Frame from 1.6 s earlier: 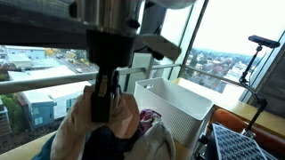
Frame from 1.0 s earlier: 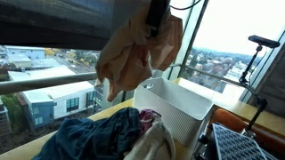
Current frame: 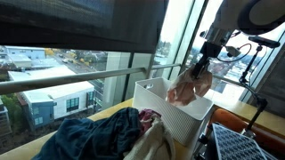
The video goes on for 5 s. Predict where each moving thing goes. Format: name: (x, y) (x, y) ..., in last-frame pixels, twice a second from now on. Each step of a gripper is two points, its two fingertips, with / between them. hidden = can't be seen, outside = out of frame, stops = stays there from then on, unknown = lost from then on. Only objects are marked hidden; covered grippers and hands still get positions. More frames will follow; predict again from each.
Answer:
dark teal garment: (93, 138) (93, 138) (93, 138) (93, 138) (93, 138) (92, 138) (90, 140) (89, 140) (86, 140) (86, 128) (91, 105)
beige garment: (151, 143) (151, 143) (151, 143) (151, 143) (151, 143) (151, 143) (153, 145) (153, 146) (147, 142) (142, 124) (142, 91)
maroon garment: (147, 121) (147, 121) (147, 121) (147, 121) (147, 121) (147, 122) (145, 131) (143, 134) (139, 125) (142, 88) (156, 27)
gripper: (195, 81)/(195, 81) (189, 90)/(187, 92) (182, 89)/(178, 96) (164, 97)/(160, 116) (143, 109)/(139, 134) (134, 116)/(139, 139) (137, 135)/(148, 153) (136, 145)/(144, 158) (134, 141)/(136, 143) (132, 104)/(132, 104) (153, 42)/(153, 42)

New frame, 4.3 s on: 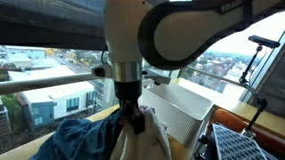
dark teal garment: (84, 139) (88, 116) (107, 100) (147, 92) (138, 104) (136, 108) stops
beige garment: (142, 139) (142, 106) (156, 82) (180, 92) (173, 111) (167, 116) (166, 118) (166, 119) (166, 120) stops
maroon garment: (136, 116) (150, 55) (176, 12) (198, 30) (189, 75) (185, 91) hidden hidden hidden hidden hidden
gripper: (131, 128)/(131, 128) (138, 70)/(138, 70) (176, 28)/(176, 28) (197, 42)/(197, 42) (190, 81)/(190, 81) (183, 93)/(182, 98) (170, 85)/(170, 99) (157, 76)/(166, 99) (137, 79)/(152, 97) (137, 105)/(152, 117) (144, 122)/(158, 134)

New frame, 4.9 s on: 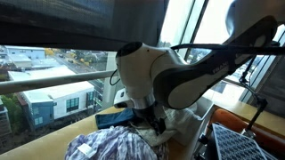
beige garment: (167, 121) (168, 121) (170, 120) (171, 118) (171, 99) (177, 90) (181, 98) (182, 104) stops
purple checked garment: (115, 147) (115, 146) (116, 146) (117, 145) (124, 131) (130, 120) (131, 125) (130, 128) stops
gripper: (142, 121)/(157, 133) (147, 128)/(162, 139) (154, 134)/(163, 141) (154, 128)/(156, 131) (151, 87)/(153, 89) (168, 54)/(169, 55) (176, 73)/(176, 74) (179, 95)/(180, 100) (176, 74)/(178, 84) (165, 62)/(170, 77) (136, 79)/(148, 97)

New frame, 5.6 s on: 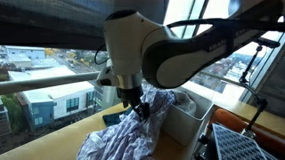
dark teal garment: (134, 110) (134, 111) (134, 114) (134, 114) (135, 115) stops
purple checked garment: (130, 129) (129, 132) (131, 134) (132, 130) (140, 117) (158, 78) (171, 83) (174, 89) (174, 95) (175, 97) (176, 98)
gripper: (127, 106)/(141, 119) (132, 119)/(146, 129) (139, 130)/(148, 137) (146, 125)/(147, 126) (151, 88)/(151, 89) (170, 52)/(170, 52) (186, 64)/(186, 64) (190, 85)/(190, 86) (186, 86)/(186, 91) (180, 68)/(181, 80) (161, 74)/(169, 89)

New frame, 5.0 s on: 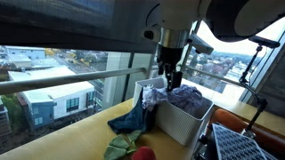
dark teal garment: (135, 117) (135, 117) (135, 117) (134, 118) (135, 112) (137, 103) (151, 97) (170, 92) (175, 92) stops
purple checked garment: (176, 98) (176, 98) (176, 98) (177, 98) (178, 97) (179, 95) (182, 95) (186, 97) (187, 99) stops
gripper: (161, 74)/(169, 89) (141, 94)/(155, 107) (143, 99)/(156, 107) (141, 104)/(154, 111) (143, 105)/(149, 109) (145, 94)/(146, 95) (160, 69)/(161, 70) (183, 76)/(183, 77) (188, 87)/(189, 88) (185, 81)/(187, 89) (167, 70)/(172, 85)

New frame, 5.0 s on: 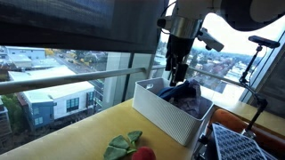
small white cloth: hidden hidden hidden hidden hidden hidden hidden hidden (160, 89) (169, 94) (177, 100)
gripper: (167, 70)/(172, 85) (145, 119)/(154, 150) outside outside outside outside (117, 150)/(117, 150) (132, 89)/(132, 89) (160, 84)/(160, 84) (174, 95)/(174, 95) (184, 99)/(184, 100)

